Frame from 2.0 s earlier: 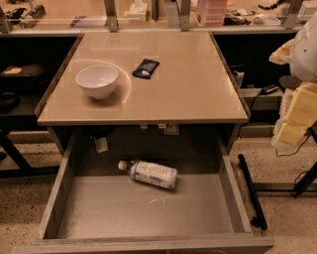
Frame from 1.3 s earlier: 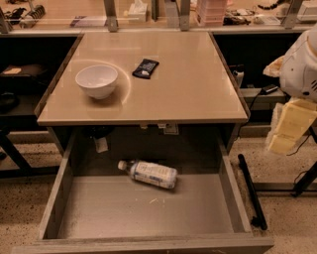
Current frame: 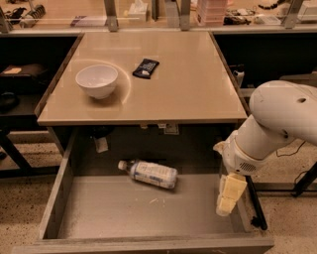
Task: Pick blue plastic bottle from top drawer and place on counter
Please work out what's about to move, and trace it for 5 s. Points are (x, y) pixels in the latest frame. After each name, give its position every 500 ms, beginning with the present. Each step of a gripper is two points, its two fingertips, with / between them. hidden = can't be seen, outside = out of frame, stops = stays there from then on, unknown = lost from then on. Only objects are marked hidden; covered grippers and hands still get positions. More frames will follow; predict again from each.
robot gripper with yellow fingers: (221, 215)/(214, 148) (221, 215)/(212, 148) (208, 211)/(205, 147) (191, 206)/(195, 147) (180, 202)/(188, 148) (176, 203)/(183, 149) (162, 205)/(169, 151) (152, 204)/(160, 153) (150, 200)/(156, 156) (149, 196)/(154, 160) (148, 191)/(152, 164)

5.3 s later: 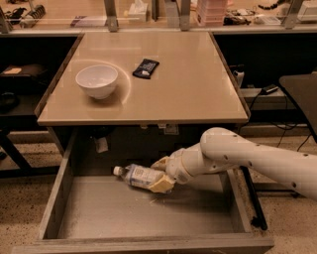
clear plastic bottle with blue label: (145, 179) (146, 178) (134, 185) (118, 196) (160, 171) (218, 138) (227, 115) (211, 98) (196, 80) (175, 68) (171, 59)
robot gripper with yellow fingers: (148, 189)/(151, 166) (149, 189)/(152, 166) (140, 200)/(142, 171) (129, 217)/(128, 179) (169, 198)/(170, 154) (223, 166)/(227, 121) (230, 141)/(237, 100) (215, 120)/(222, 84) (199, 99)/(207, 68) (179, 83)/(186, 55) (174, 72)/(181, 47)

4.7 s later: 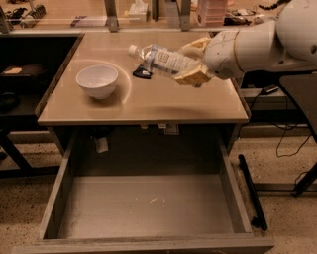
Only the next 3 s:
clear plastic bottle with blue label: (168, 63) (172, 57) (177, 58) (181, 64) (185, 71) (187, 76) (187, 76)
robot gripper with yellow fingers: (173, 78)/(178, 50) (175, 69)/(182, 46) (178, 69)/(186, 47) (182, 73)/(189, 53) (185, 79)/(192, 59) (188, 83)/(194, 63) (188, 83)/(194, 63)

